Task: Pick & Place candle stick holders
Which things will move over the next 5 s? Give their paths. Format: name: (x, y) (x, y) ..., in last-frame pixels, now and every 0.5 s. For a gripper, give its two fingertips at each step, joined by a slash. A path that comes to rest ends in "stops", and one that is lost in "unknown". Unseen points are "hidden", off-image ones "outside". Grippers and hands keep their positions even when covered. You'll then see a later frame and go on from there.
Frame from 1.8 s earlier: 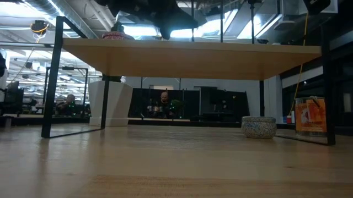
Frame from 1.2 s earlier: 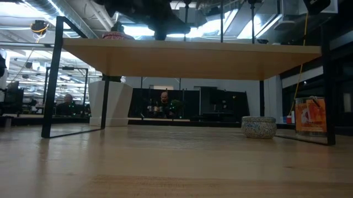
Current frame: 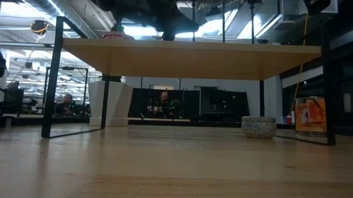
robot's left gripper: (197, 28)/(197, 27) (198, 29)/(198, 29) (199, 31)/(199, 29) (198, 29)/(198, 23) (184, 20)/(181, 13) (163, 18)/(158, 11) (150, 32)/(146, 28) (125, 26)/(125, 26) (100, 2)/(100, 2) outside outside

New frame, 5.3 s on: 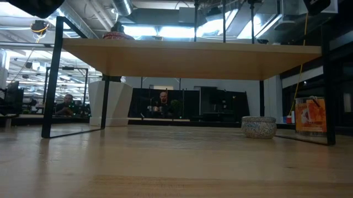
wooden shelf with black metal frame: (188, 66) (188, 66) (193, 69) (198, 72) (199, 73) (199, 74) (199, 75) (199, 77) (198, 79) stops
black candlestick holder: (195, 30) (195, 30) (198, 33) (200, 36) (201, 37) (201, 37) (201, 38) (202, 41) (204, 43) stops
tall black candlestick holder: (224, 23) (224, 23) (226, 26) (227, 29) (228, 30) (227, 30) (227, 31) (228, 34) (228, 37) stops
black candlestick holder: (253, 29) (253, 29) (254, 31) (256, 33) (256, 33) (256, 34) (256, 35) (256, 37) (255, 40) stops
pink patterned candle tin: (118, 42) (119, 42) (125, 49) (131, 56) (132, 58) (133, 59) (134, 59) (138, 63) (143, 66) (144, 67) (145, 67)
robot's left gripper: (34, 10)/(34, 10) (57, 40)/(57, 40) (81, 51)/(81, 51) (93, 63)/(93, 63) (109, 59)/(109, 59) (136, 26)/(136, 26) (176, 49)/(176, 49) (185, 61)/(185, 61) (187, 66)/(187, 67) (191, 66)/(191, 66) (163, 56)/(163, 56)

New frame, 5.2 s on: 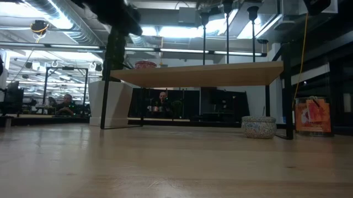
robot's left gripper: (143, 34)/(143, 34) (120, 29)/(120, 29) (118, 23)/(118, 23) (112, 21)/(112, 21) (115, 23)/(115, 23) (113, 46)/(113, 46) (100, 36)/(100, 36) (95, 26)/(95, 26) stops

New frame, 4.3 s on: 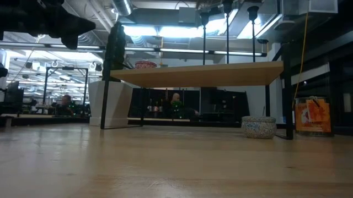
robot's right gripper: outside outside outside outside (226, 16)/(225, 20) (227, 36)/(225, 40) (245, 58)/(243, 57) (264, 68)/(263, 66) (293, 72)/(292, 71) (290, 74)/(289, 73) (287, 74)/(287, 73)

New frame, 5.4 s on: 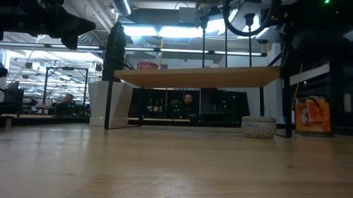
blue and cream patterned candle tin: (259, 127) (259, 127) (259, 127) (259, 127) (259, 127) (258, 124) (259, 123) (262, 126) (261, 128) (255, 128) (248, 128)
robot's right gripper: (282, 72)/(281, 71) (276, 71)/(275, 70) (272, 74)/(272, 72) (264, 74)/(263, 73) (252, 93)/(253, 91) (254, 110)/(255, 108) (246, 117)/(245, 116) (258, 77)/(258, 75) (262, 100)/(262, 99) (256, 115)/(257, 113) (235, 114)/(235, 113)

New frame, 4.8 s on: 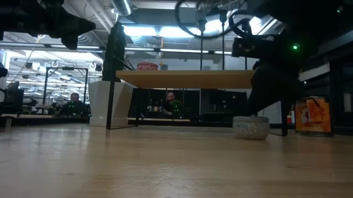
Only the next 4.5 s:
blue and cream patterned candle tin: (251, 128) (244, 129) (237, 129) stops
robot's right gripper: (247, 115)/(247, 114) (227, 111)/(227, 111) (223, 80)/(223, 81) (241, 51)/(241, 55) (231, 75)/(237, 82) (226, 92)/(231, 100) (225, 95)/(230, 103) (223, 95)/(224, 100) (211, 90)/(219, 100) (219, 92)/(225, 102)

